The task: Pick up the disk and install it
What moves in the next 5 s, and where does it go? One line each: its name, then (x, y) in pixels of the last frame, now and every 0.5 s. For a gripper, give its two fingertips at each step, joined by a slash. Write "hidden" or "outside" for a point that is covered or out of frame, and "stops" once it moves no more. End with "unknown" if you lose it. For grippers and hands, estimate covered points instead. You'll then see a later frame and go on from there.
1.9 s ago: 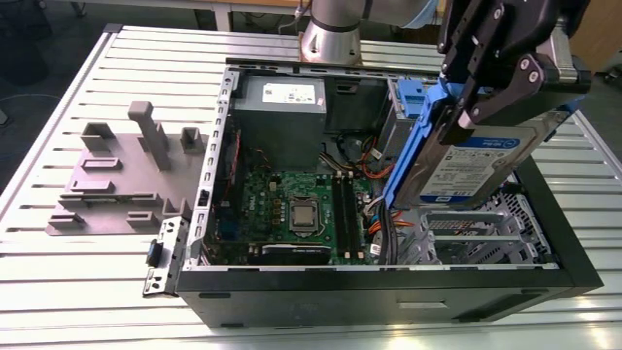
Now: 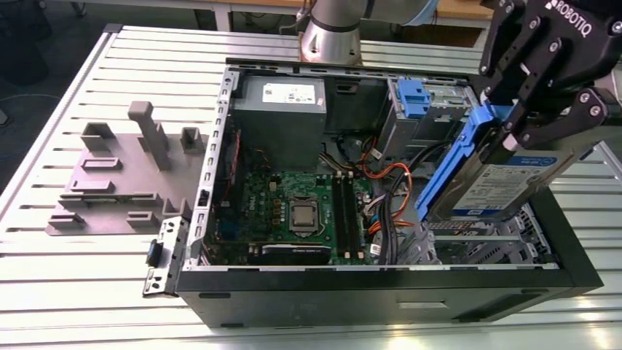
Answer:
hard drive in blue caddy: (507, 166) (516, 170) (520, 173) (522, 175) (523, 176) (521, 177) (520, 178) (517, 181) (516, 183) (515, 184) (513, 188)
gripper: (480, 134)/(492, 157) (489, 139)/(501, 162) (495, 143)/(507, 166) (496, 146)/(508, 168) (496, 148)/(508, 170) (495, 149)/(506, 172) (493, 151)/(504, 174) (491, 154)/(502, 176) stops

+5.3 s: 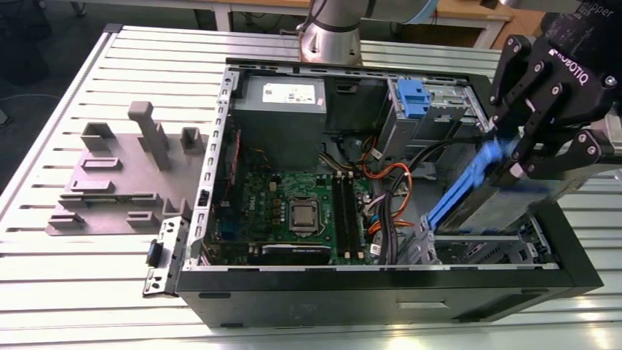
hard drive in blue caddy: (512, 191) (465, 237) (458, 243) stops
gripper: (488, 157)/(499, 180) (484, 158)/(497, 186) (480, 164)/(492, 192) (478, 176)/(484, 191) (476, 188)/(477, 188) (472, 193)/(472, 193) (468, 197)/(468, 198) (464, 202)/(465, 202) stops

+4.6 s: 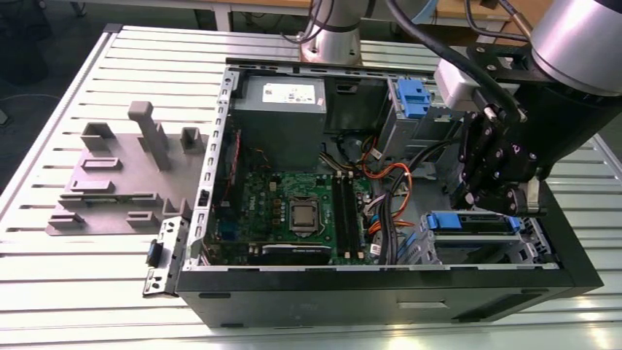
gripper: (461, 203)/(461, 204) (461, 203)/(461, 204) (461, 203)/(461, 204) (472, 204)/(472, 204) (481, 204)/(481, 204) (484, 201)/(484, 201) (487, 198)/(487, 198) (490, 196)/(490, 196) (494, 195)/(495, 195) (499, 194)/(499, 194) (503, 193)/(504, 193)

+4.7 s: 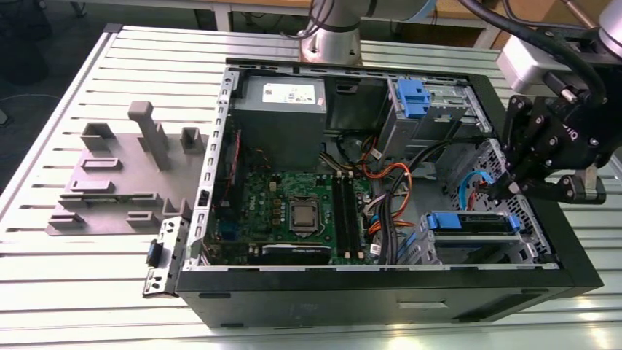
gripper: (501, 193)/(501, 194) (505, 192)/(505, 193) (510, 191)/(510, 191) (516, 189)/(516, 189) (519, 188)/(519, 189) stops

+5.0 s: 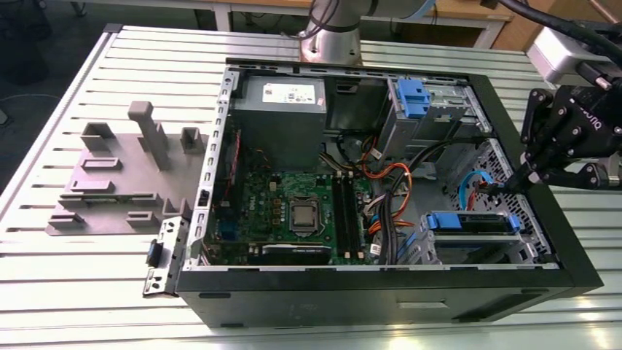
gripper: (519, 184)/(519, 184) (518, 184)/(518, 184) (519, 181)/(519, 182) (520, 181)/(521, 182) (520, 180)/(521, 183) (519, 179)/(522, 185) (519, 179)/(522, 185) (516, 174)/(523, 189) (513, 172)/(521, 187) stops

